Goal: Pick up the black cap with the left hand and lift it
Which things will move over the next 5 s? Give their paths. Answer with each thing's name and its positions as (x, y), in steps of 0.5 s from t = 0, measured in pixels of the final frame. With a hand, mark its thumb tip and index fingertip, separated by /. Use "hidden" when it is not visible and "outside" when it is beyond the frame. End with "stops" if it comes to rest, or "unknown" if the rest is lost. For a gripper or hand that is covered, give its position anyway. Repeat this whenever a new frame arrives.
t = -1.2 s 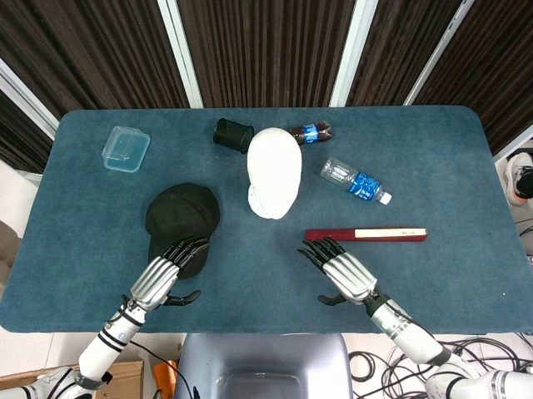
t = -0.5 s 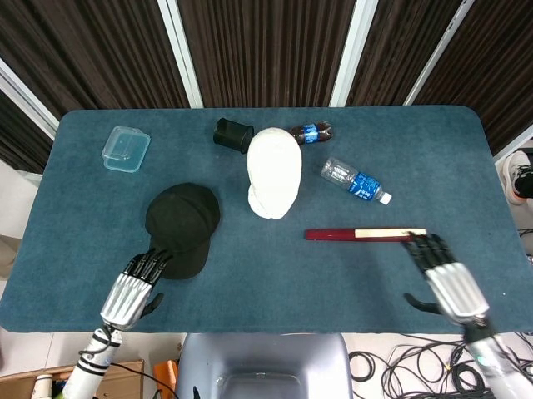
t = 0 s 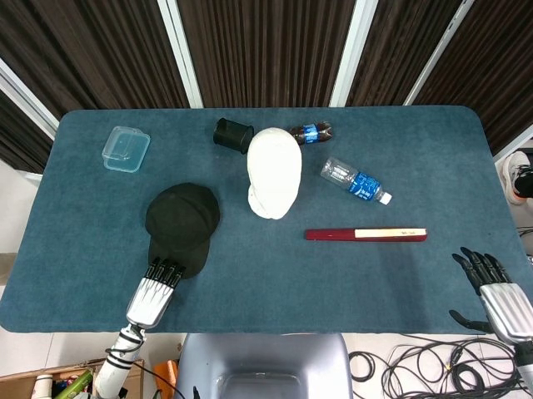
black cap: (182, 228) (182, 228) (182, 226) (181, 219) (180, 191) (196, 127) (240, 117) (268, 140) (279, 163) (275, 173) (275, 173)
left robot hand: (177, 278)/(184, 268) (176, 269)/(184, 262) (177, 264)/(184, 258) (171, 257)/(179, 252) (163, 233)/(169, 228) (180, 180)/(187, 173) (236, 163)/(244, 155) (263, 185)/(271, 179) (272, 207)/(283, 195) (241, 219)/(256, 193) (198, 228)/(215, 197)
right robot hand: (450, 312)/(453, 254) (449, 312)/(451, 255) (448, 313)/(448, 256) (446, 314)/(446, 258) (443, 316)/(442, 260) (443, 316)/(441, 260) (449, 314)/(449, 257) (451, 315)/(452, 258) (451, 316)/(451, 259) stops

